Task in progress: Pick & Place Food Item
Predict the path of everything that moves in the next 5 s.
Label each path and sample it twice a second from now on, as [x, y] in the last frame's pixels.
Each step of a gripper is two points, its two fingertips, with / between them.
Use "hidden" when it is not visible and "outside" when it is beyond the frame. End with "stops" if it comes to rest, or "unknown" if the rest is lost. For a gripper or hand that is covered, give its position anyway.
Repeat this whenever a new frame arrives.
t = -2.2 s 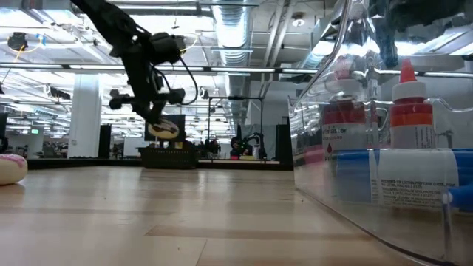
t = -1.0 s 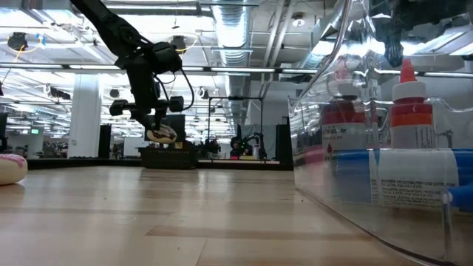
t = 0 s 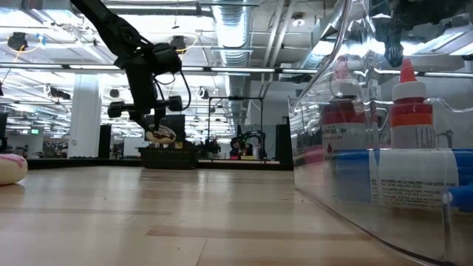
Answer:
chocolate frosted donut: [160, 134] [164, 134] [173, 125] [204, 86] [232, 48] [222, 48] [210, 76] [200, 104] [188, 128] [183, 141] [185, 146]
robot's left gripper: [150, 132]/[157, 131] [154, 132]/[160, 131] [161, 130]/[167, 129] [191, 117]/[193, 116] [228, 50]/[229, 48] [224, 45]/[225, 43] [206, 85]/[206, 84] [190, 116]/[190, 114] [178, 135]/[179, 133] [181, 142]/[183, 137] [178, 144]/[182, 134]
robot's right gripper: [340, 22]/[340, 35] [340, 22]/[340, 35] [340, 22]/[340, 35] [340, 21]/[340, 34] [321, 8]/[321, 25] [273, 13]/[279, 31] [274, 21]/[280, 38] [278, 24]/[285, 41] [279, 26]/[286, 42] [279, 23]/[286, 40] [279, 22]/[286, 39]

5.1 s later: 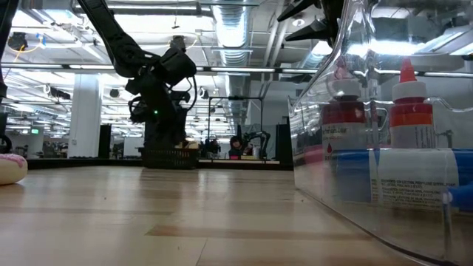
pink frosted donut: [7, 169] [7, 169] [7, 169] [7, 169] [7, 169] [6, 169] [5, 169] [5, 169] [7, 170] [14, 169] [58, 159]
robot's left gripper: [179, 143]/[183, 134] [208, 102]/[212, 91] [148, 6]/outside [47, 37]/[1, 8] [39, 117]/outside [36, 162]/outside [24, 149]/outside [38, 154]/outside [26, 172]/outside [18, 171]/outside [81, 156]/[68, 156]
robot's right gripper: [279, 22]/[286, 39] [279, 20]/[286, 38] [283, 3]/[289, 23] outside/[292, 18] outside/[297, 17] outside/[302, 16] outside/[303, 18] outside/[305, 19] stops

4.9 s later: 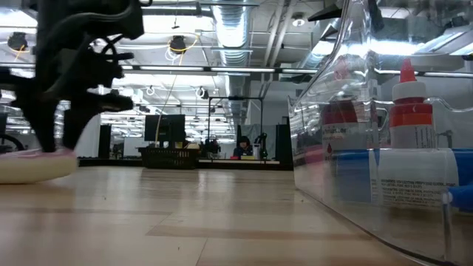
pink frosted donut: [33, 166] [156, 131] [188, 116] [192, 119] [180, 124] [182, 130] [185, 134] [181, 132] [178, 137] [171, 144] [167, 148]
robot's left gripper: [63, 164]/[50, 164] [161, 125]/[156, 127] [180, 114]/[184, 113] [190, 123]/[192, 119] [178, 127]/[179, 124] [182, 143]/[183, 139] [182, 139]/[183, 134] [178, 137]/[179, 133] [175, 141]/[178, 133] [177, 142]/[183, 130] [155, 113]/[161, 106]
robot's right gripper: [300, 1]/[308, 20] [301, 8]/[309, 26] [303, 17]/[312, 33] [304, 20]/[313, 36] [302, 22]/[311, 37] [304, 24]/[313, 39] [305, 27]/[315, 42] stops

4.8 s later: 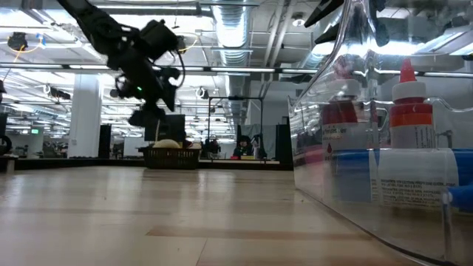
robot's left gripper: [171, 123]/[176, 112] [157, 114]/[162, 110] [182, 110]/[192, 107] [179, 76]/[185, 75] [169, 115]/[174, 117] [171, 131]/[176, 134] [170, 139]/[175, 141] [173, 140]/[175, 141] [173, 140]/[175, 141] [166, 145]/[168, 146] [174, 137]/[174, 137]
robot's right gripper: [306, 27]/[315, 42] [305, 28]/[315, 43] [308, 31]/[317, 46] [308, 32]/[318, 46] [308, 32]/[318, 47] [308, 33]/[318, 48] [309, 34]/[319, 49] stops

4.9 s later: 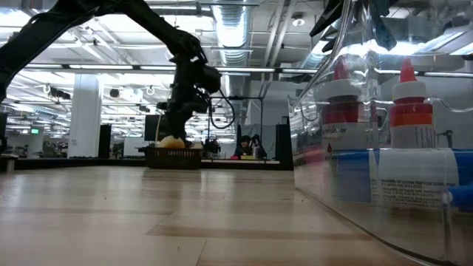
pink frosted donut: [171, 146] [178, 144] [175, 146] [171, 147] [160, 149] stops
robot's left gripper: [174, 139]/[174, 139] [182, 135]/[182, 135] [184, 137]/[184, 137] [186, 136]/[193, 136] [182, 124]/[189, 124] [201, 121]/[207, 119] [229, 48]/[235, 39] outside outside outside outside
robot's right gripper: [311, 37]/[321, 51] [311, 36]/[321, 51] [313, 37]/[323, 51] [315, 35]/[325, 50] [314, 35]/[325, 50] [317, 29]/[327, 45] [416, 67]/[432, 77] outside outside outside outside

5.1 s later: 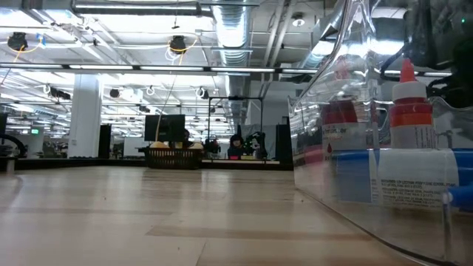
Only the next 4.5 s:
orange frosted donut: hidden hidden [436, 86] [324, 5] [308, 1] [307, 0] [305, 0] [296, 0] stops
robot's right gripper: outside outside [416, 103]/[420, 109] [321, 15]/[325, 23] outside/[304, 8] outside/[301, 7] outside/[301, 7] outside/[292, 7] outside/[290, 6] outside/[292, 0]

